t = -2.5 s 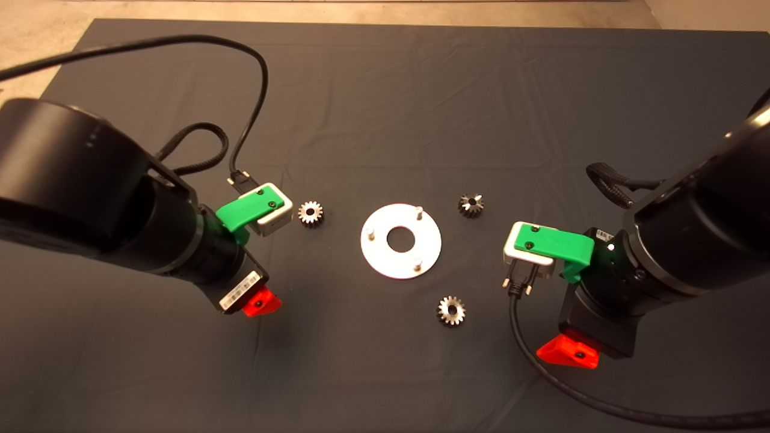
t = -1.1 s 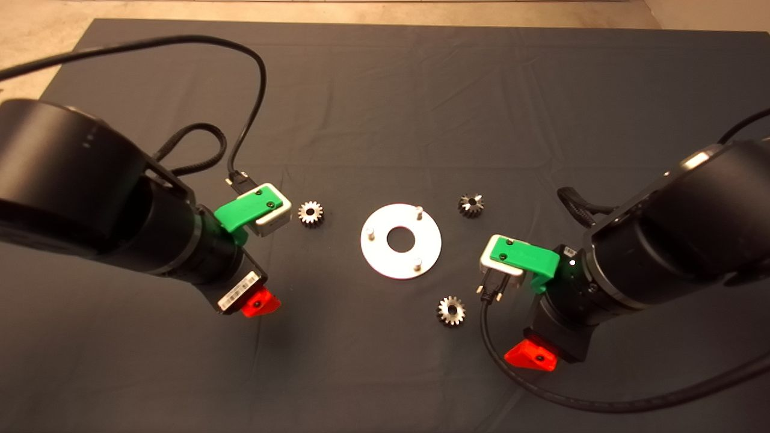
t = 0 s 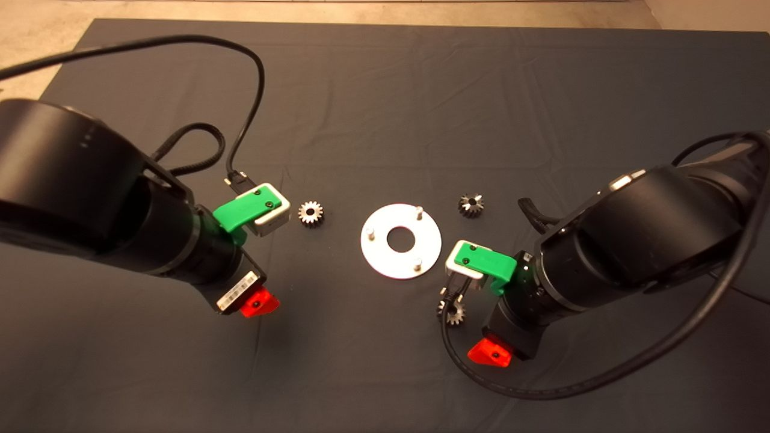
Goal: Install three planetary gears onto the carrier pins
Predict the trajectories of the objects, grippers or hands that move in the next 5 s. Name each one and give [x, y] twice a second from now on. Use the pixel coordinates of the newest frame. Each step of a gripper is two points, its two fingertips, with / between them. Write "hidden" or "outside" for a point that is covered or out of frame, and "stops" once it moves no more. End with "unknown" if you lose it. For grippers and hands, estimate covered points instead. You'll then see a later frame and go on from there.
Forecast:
robot's left gripper: [228, 254]/[274, 301] [227, 255]/[273, 302] [226, 255]/[273, 302] [223, 255]/[269, 301] [220, 255]/[267, 301] [219, 255]/[267, 300] [219, 255]/[267, 300] [219, 255]/[267, 300] [219, 254]/[267, 299] [214, 250]/[263, 295] [210, 247]/[259, 291]
robot's right gripper: [478, 351]/[504, 295] [470, 359]/[496, 302] [456, 353]/[480, 296] [452, 336]/[473, 281] [451, 343]/[471, 287] [454, 353]/[473, 297] [458, 356]/[474, 300] [453, 345]/[469, 292] [445, 348]/[461, 295] [446, 343]/[460, 298] [448, 338]/[459, 301]

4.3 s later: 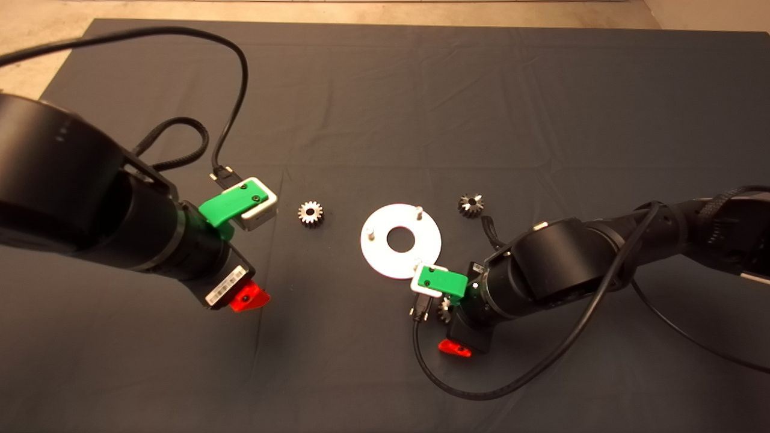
silver toothed gear: [451, 310] [451, 310] [452, 311] [452, 312] [452, 312] [452, 312] [451, 311] [447, 306] [445, 290] [442, 274] [439, 264]
robot's left gripper: [217, 251]/[265, 296] [211, 247]/[260, 292] [209, 245]/[258, 290] [208, 243]/[258, 287] [206, 240]/[257, 284] stops
robot's right gripper: [446, 344]/[460, 297] [447, 340]/[459, 300] [450, 334]/[459, 302] [451, 328]/[458, 304] [452, 327]/[457, 305] [452, 326]/[457, 305] [450, 323]/[456, 303] [446, 318]/[452, 298] [442, 304]/[448, 285] [443, 287]/[449, 268] [442, 276]/[448, 256]

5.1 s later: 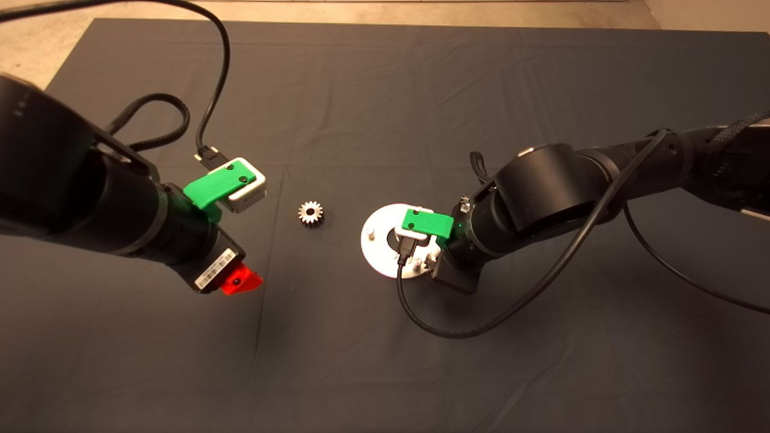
silver toothed gear: [438, 262] [436, 262] [428, 261] [423, 256] [420, 254] [420, 256] [420, 258] [422, 260] [420, 260] [417, 256] [416, 254]
robot's right gripper: [440, 274]/[447, 255] [439, 275]/[445, 255] [431, 274]/[437, 254] [420, 270]/[426, 250] [420, 267]/[427, 248] [420, 266]/[427, 247] [422, 270]/[429, 252] [423, 274]/[430, 255] [421, 273]/[428, 254] [418, 269]/[425, 251] [416, 265]/[424, 247]

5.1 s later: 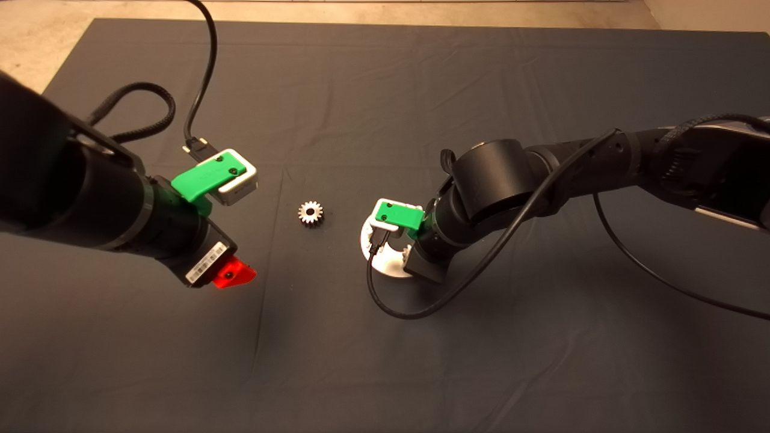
silver toothed gear: [416, 254] [417, 249] [417, 247] [426, 244] stops
robot's right gripper: [416, 265]/[423, 246] [416, 259]/[423, 241] [417, 258]/[425, 240] [426, 253]/[433, 236] [428, 252]/[436, 235] [429, 252]/[437, 235] [429, 252]/[436, 235] [428, 254]/[437, 234] [428, 255]/[438, 233] [428, 256]/[438, 231] [440, 239]/[451, 215]

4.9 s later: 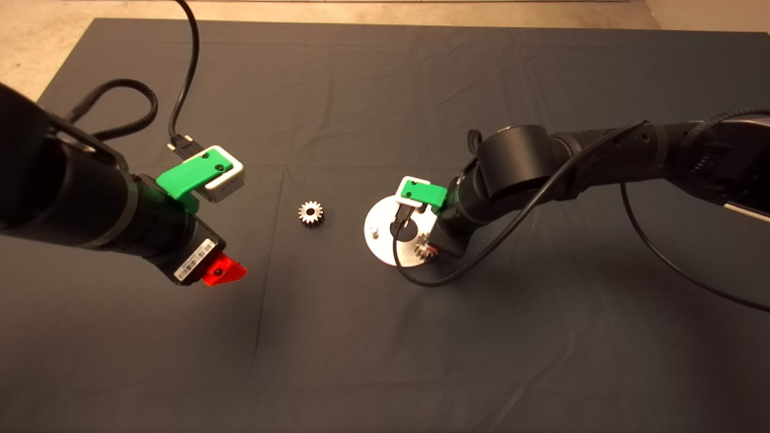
robot's right gripper: [436, 244]/[447, 220] [459, 220]/[471, 197] [474, 207]/[487, 186] [478, 204]/[491, 183] [480, 209]/[493, 188] [484, 223]/[497, 203] [486, 218]/[500, 199] [476, 217]/[491, 197] stops

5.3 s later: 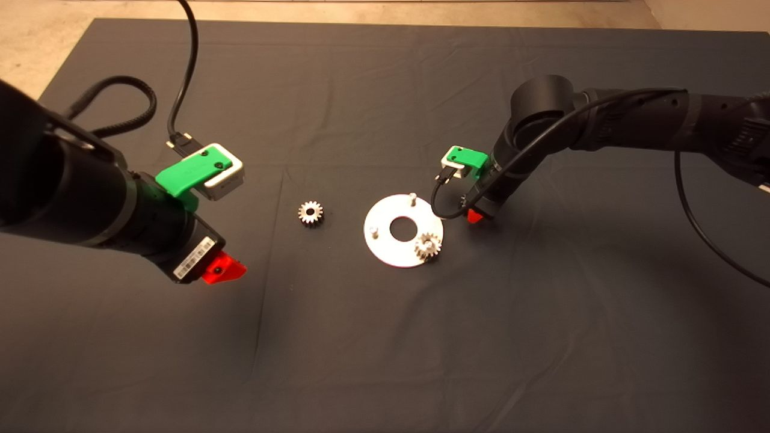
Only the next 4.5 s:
robot's right gripper: [476, 221]/[491, 201] [473, 223]/[488, 203] [470, 222]/[485, 202] [471, 221]/[485, 202] [471, 220]/[484, 203] [466, 217]/[477, 203] stops

